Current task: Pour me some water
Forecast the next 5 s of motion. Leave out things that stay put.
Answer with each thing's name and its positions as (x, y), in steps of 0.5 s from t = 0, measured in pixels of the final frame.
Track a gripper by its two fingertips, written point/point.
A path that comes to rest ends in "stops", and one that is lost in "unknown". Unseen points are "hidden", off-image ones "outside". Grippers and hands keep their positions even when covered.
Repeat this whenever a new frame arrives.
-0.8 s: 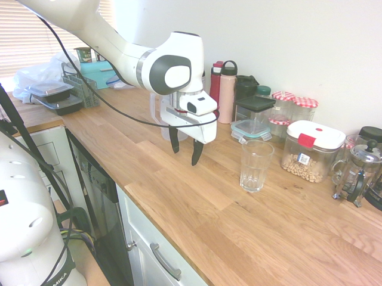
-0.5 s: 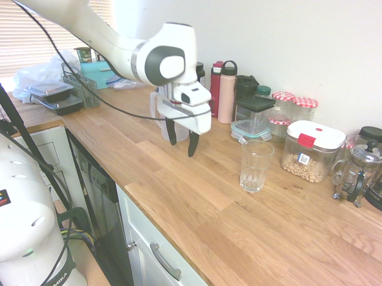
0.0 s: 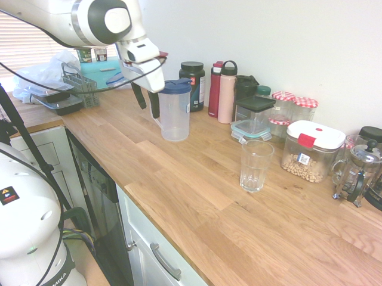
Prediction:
clear pitcher with blue lid: (173, 110) (173, 110) (173, 110) (172, 110) (172, 108) (171, 101) (176, 98) (217, 124) (257, 149) (288, 159) (291, 156)
gripper: (156, 113)/(144, 105) (157, 107)/(145, 100) (161, 110)/(151, 104) (159, 109)/(153, 105) (155, 107)/(154, 106) (154, 91)/(153, 90) (159, 89)/(156, 88) (181, 122)/(177, 122) (254, 157)/(249, 156) (294, 135)/(289, 136) (290, 124)/(286, 125)

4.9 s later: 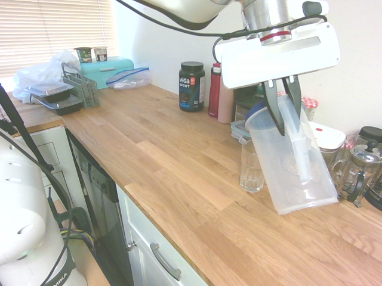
clear pitcher with blue lid: (291, 155) (290, 157) (297, 148) (297, 142) (279, 144) (262, 146) (212, 124) (174, 104) (168, 102) (166, 102) (169, 108)
gripper: (290, 124)/(286, 126) (287, 123)/(282, 124) (293, 123)/(288, 124) (303, 123)/(298, 123) (300, 145)/(295, 144) (260, 142)/(257, 141) (187, 112)/(184, 111) (152, 96)/(150, 96) (152, 95)/(151, 95) (154, 98)/(152, 98) (160, 107)/(158, 107)

